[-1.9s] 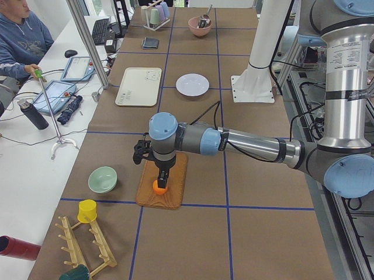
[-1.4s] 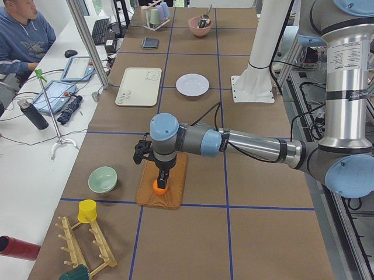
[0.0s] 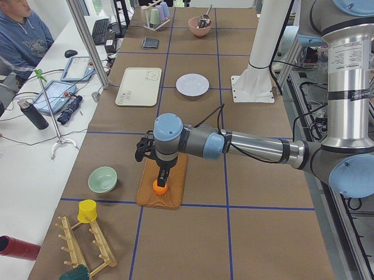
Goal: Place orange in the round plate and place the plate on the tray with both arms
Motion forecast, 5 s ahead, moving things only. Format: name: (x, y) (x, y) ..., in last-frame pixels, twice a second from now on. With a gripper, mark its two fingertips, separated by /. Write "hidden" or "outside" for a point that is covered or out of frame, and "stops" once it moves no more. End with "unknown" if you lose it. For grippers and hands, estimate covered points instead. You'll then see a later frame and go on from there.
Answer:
orange: (160, 187) (160, 187) (160, 187) (160, 187) (160, 187) (160, 187) (160, 187) (160, 187) (158, 178) (156, 148) (170, 111)
robot's left gripper: (163, 184)/(169, 165) (164, 181)/(170, 162) (159, 184)/(164, 166) (153, 186)/(157, 168) (153, 189)/(158, 172) (155, 193)/(159, 177) (156, 195)/(160, 178) (158, 195)/(162, 179) (159, 192)/(162, 180) (154, 154)/(155, 143) (171, 107)/(169, 98)
robot's right gripper: (188, 7)/(184, 3) (187, 8)/(183, 4) (187, 8)/(182, 4) (187, 9)/(182, 5) (187, 10)/(183, 6) (188, 11)/(183, 7) (188, 11)/(183, 7) (188, 11)/(183, 7) (188, 12)/(183, 8) (187, 14)/(182, 11) (184, 24)/(181, 21)

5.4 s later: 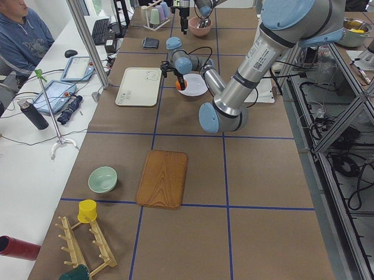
orange: (181, 85) (186, 85) (192, 85) (195, 85) (195, 85) (195, 85) (194, 85) (194, 85) (193, 85) (189, 84) (180, 82)
round white plate: (192, 85) (192, 85) (192, 85) (192, 85) (192, 85) (192, 85) (192, 85) (192, 85) (191, 85) (188, 83) (182, 80)
robot's left gripper: (183, 91)/(181, 83) (193, 88)/(191, 81) (195, 88)/(194, 81) (189, 87)/(187, 78) (179, 87)/(176, 76) (176, 86)/(172, 74) (175, 86)/(171, 74) (175, 86)/(171, 74) (175, 84)/(172, 72) stops
robot's right gripper: (184, 34)/(182, 31) (185, 47)/(184, 44) (189, 58)/(187, 55) (193, 67)/(192, 63) (194, 70)/(194, 68) (190, 71)/(193, 73) (190, 71)/(194, 75) (191, 74)/(195, 77) (194, 78)/(197, 79) (195, 78)/(196, 78) (190, 73)/(190, 73)

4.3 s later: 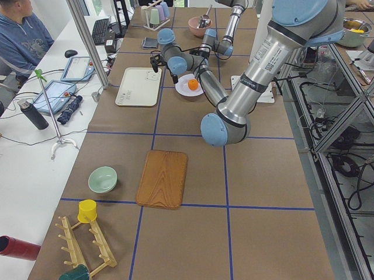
orange: (193, 85) (184, 83) (175, 81) (158, 80) (142, 79) (137, 80) stops
round white plate: (191, 85) (185, 82) (178, 79) (163, 78) (147, 78) (142, 79) stops
robot's left gripper: (175, 83)/(172, 71) (175, 83)/(172, 70) (175, 81)/(172, 69) (176, 82)/(173, 70) (177, 82)/(173, 69) (177, 84)/(173, 71) (177, 84)/(174, 72) (177, 86)/(173, 74) (174, 98)/(171, 84) (169, 120)/(169, 105) (162, 147)/(166, 131)
robot's right gripper: (195, 79)/(196, 79) (194, 75)/(194, 76) (185, 69)/(186, 70) (171, 67)/(172, 68) (153, 72)/(153, 73) (147, 74)/(148, 76) (153, 64)/(159, 72) (160, 54)/(167, 61) (155, 31)/(160, 35) (155, 10)/(157, 10) (162, 6)/(161, 3)

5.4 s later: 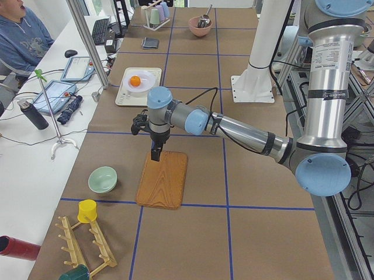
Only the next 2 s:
robot's left gripper: (157, 161)/(163, 145) (153, 166)/(159, 150) (156, 169)/(160, 151) (164, 173)/(167, 155) (160, 170)/(164, 152)
robot's right gripper: (168, 6)/(166, 2) (171, 9)/(169, 4) (173, 12)/(171, 7) (174, 17)/(172, 11) (174, 17)/(171, 12)

